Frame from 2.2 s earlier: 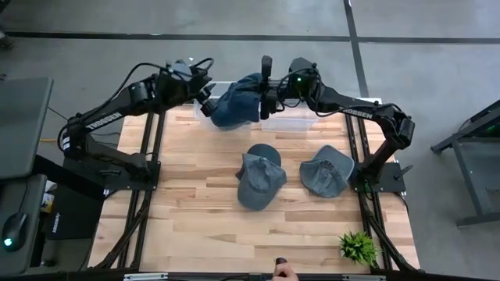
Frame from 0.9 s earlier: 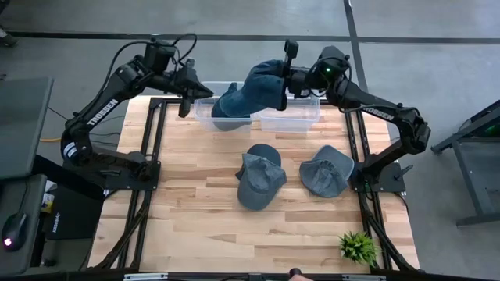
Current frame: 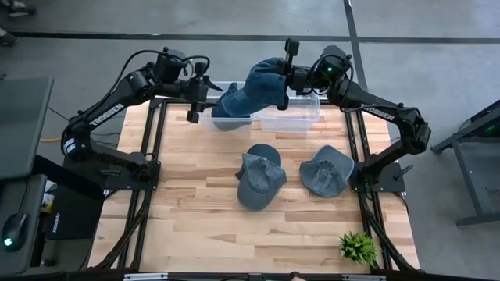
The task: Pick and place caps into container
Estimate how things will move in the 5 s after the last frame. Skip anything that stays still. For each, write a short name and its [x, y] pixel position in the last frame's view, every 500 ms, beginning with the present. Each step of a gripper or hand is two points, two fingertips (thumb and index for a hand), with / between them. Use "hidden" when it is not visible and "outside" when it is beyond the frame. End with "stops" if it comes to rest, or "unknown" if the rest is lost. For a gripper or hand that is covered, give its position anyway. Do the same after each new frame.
blue cap: [255, 87] [255, 87] [253, 85] [254, 84] [254, 83] [254, 82] [253, 82] [251, 75] [246, 71] [239, 68] [234, 77]
hand on the right: [291, 279]/[296, 278] [290, 279]/[295, 275] [282, 278]/[288, 272] [280, 278]/[286, 272] [281, 278]/[286, 272] [282, 278]/[287, 271] [283, 277]/[288, 271] [296, 275]/[299, 267] [307, 277]/[311, 269] [311, 279]/[316, 271] [318, 279]/[323, 273]
robot's left gripper: [222, 93]/[220, 106] [229, 88]/[227, 103] [233, 89]/[230, 104] [231, 82]/[231, 93] [231, 85]/[231, 85] [229, 81]/[229, 81] [228, 79]/[228, 79] [221, 69]/[221, 70] [213, 62]/[213, 63] [204, 61]/[204, 61] [199, 71]/[199, 71]
robot's right gripper: [257, 71]/[257, 71] [256, 71]/[256, 71] [251, 70]/[251, 70] [251, 70]/[251, 70] [250, 71]/[250, 71] [250, 71]/[251, 69] [249, 74]/[252, 61] [250, 70]/[254, 53] [252, 72]/[257, 56] [257, 77]/[261, 61] [261, 76]/[265, 61]

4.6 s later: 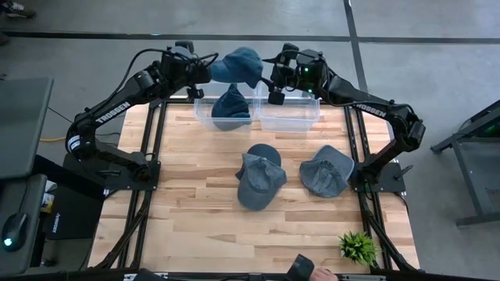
blue cap: [237, 67] [234, 80] [235, 88] [235, 95] [234, 96] stops
hand on the left: outside outside [155, 276]/[134, 275] [159, 271]/[143, 271] [161, 270]/[146, 270] [162, 270]/[147, 270] [163, 270]/[148, 271] [164, 270]/[149, 271] [165, 270]/[150, 272] outside outside
hand on the right: [311, 279]/[316, 271] [320, 279]/[325, 273] [327, 279]/[331, 276] outside outside outside outside outside outside outside outside
robot's left gripper: [202, 62]/[203, 63] [200, 73]/[200, 73] [205, 81]/[205, 81] [208, 90]/[208, 90] [206, 89]/[206, 90] [206, 89]/[206, 90] [206, 89]/[206, 90] [207, 89]/[207, 91] [210, 87]/[210, 91] [209, 81]/[209, 91] [211, 80]/[215, 90]
robot's right gripper: [258, 76]/[262, 61] [262, 75]/[267, 59] [266, 77]/[270, 62] [263, 86]/[265, 70] [247, 100]/[248, 88] [233, 103]/[233, 102] [230, 104]/[230, 104] stops

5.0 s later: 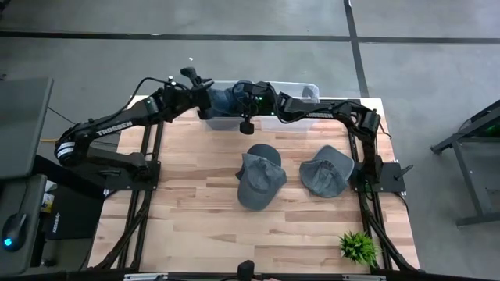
robot's left gripper: [211, 80]/[215, 90] [213, 90]/[219, 99] [213, 98]/[219, 105] [211, 102]/[218, 109] [210, 105]/[216, 113] [210, 102]/[216, 110] [208, 109]/[214, 117] [221, 138]/[224, 147] [230, 154]/[233, 163] [238, 161]/[242, 170] [238, 161]/[243, 169]
robot's right gripper: [229, 108]/[229, 108] [230, 107]/[230, 107] [231, 109]/[231, 109] [228, 115]/[228, 115] [234, 111]/[234, 111] [256, 105]/[256, 105] [274, 136]/[274, 136] [283, 163]/[283, 163] [288, 177]/[288, 172] [284, 168]/[288, 159] [279, 174]/[282, 166]

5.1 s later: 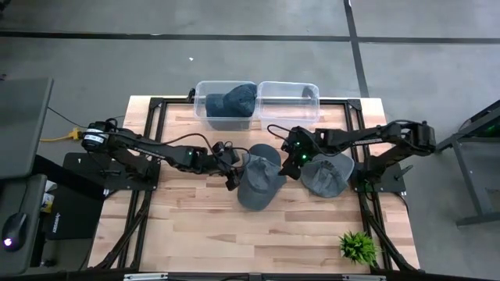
gray cap: [260, 182] [259, 183] [258, 185] [257, 186] [257, 186] [269, 181] [280, 175] [286, 156] [292, 137] [298, 119] [299, 106]
dark teal cap: [261, 166] [261, 166] [261, 166] [261, 166] [261, 166] [266, 165] [274, 163] stops
robot's left gripper: [238, 161]/[243, 169] [238, 160]/[243, 169] [240, 160]/[244, 169] [240, 160]/[244, 169] [240, 160]/[244, 169] [243, 159]/[247, 168] [245, 156]/[250, 165] [252, 159]/[256, 168] [267, 153]/[268, 161] [274, 136]/[273, 140] [273, 126]/[272, 129]
robot's right gripper: [278, 175]/[281, 167] [276, 181]/[278, 173] [277, 182]/[278, 178] [277, 182]/[277, 181] [277, 182]/[277, 182] [285, 173]/[285, 173] [287, 167]/[287, 167] [291, 153]/[291, 153] [304, 126]/[304, 126] [302, 106]/[302, 106] [306, 86]/[306, 86]

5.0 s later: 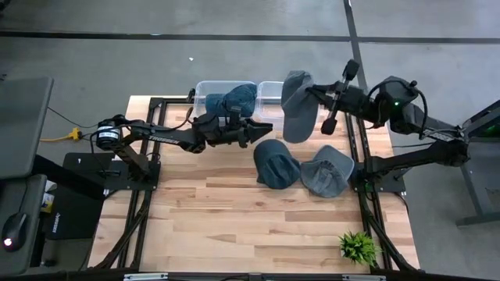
gray cap: [299, 106] [291, 93] [288, 85] [286, 77] [286, 72] [281, 71] [271, 72] [259, 84] [270, 94] [273, 106] [278, 113]
robot's left gripper: [273, 126]/[272, 129] [274, 118]/[273, 120] [274, 115]/[274, 116] [273, 112]/[273, 113] [272, 108]/[272, 109] [272, 110]/[272, 111] [269, 104]/[268, 105] [267, 99]/[265, 101] [267, 100]/[266, 103] [270, 104]/[269, 107] [270, 106]/[271, 107]
robot's right gripper: [306, 86]/[306, 86] [300, 74]/[300, 74] [302, 59]/[302, 59] [292, 55]/[292, 55] [295, 51]/[295, 51] [284, 51]/[284, 51] [279, 60]/[279, 60] [269, 86]/[269, 86] [287, 104]/[287, 104] [289, 124]/[289, 124] [289, 134]/[289, 134]

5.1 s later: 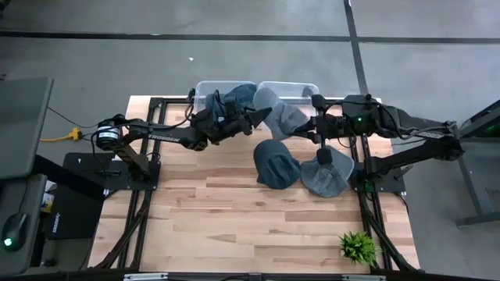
gray cap: [279, 114] [280, 109] [283, 111] [280, 100] [280, 97] [283, 99] [286, 102] [287, 104] [288, 106] stops
robot's left gripper: [271, 107]/[272, 108] [272, 110]/[272, 110] [272, 109]/[272, 109] [268, 98]/[268, 98] [272, 110]/[272, 110] [273, 116]/[273, 117] [273, 110]/[273, 110] stops
robot's right gripper: [289, 134]/[289, 134] [291, 132]/[290, 131] [305, 122]/[308, 108] [301, 140]/[303, 127] [294, 124]/[299, 112] [295, 122]/[301, 110] [295, 129]/[301, 116] [294, 124]/[303, 110] [290, 117]/[296, 107] [291, 118]/[292, 118] [313, 123]/[317, 114]

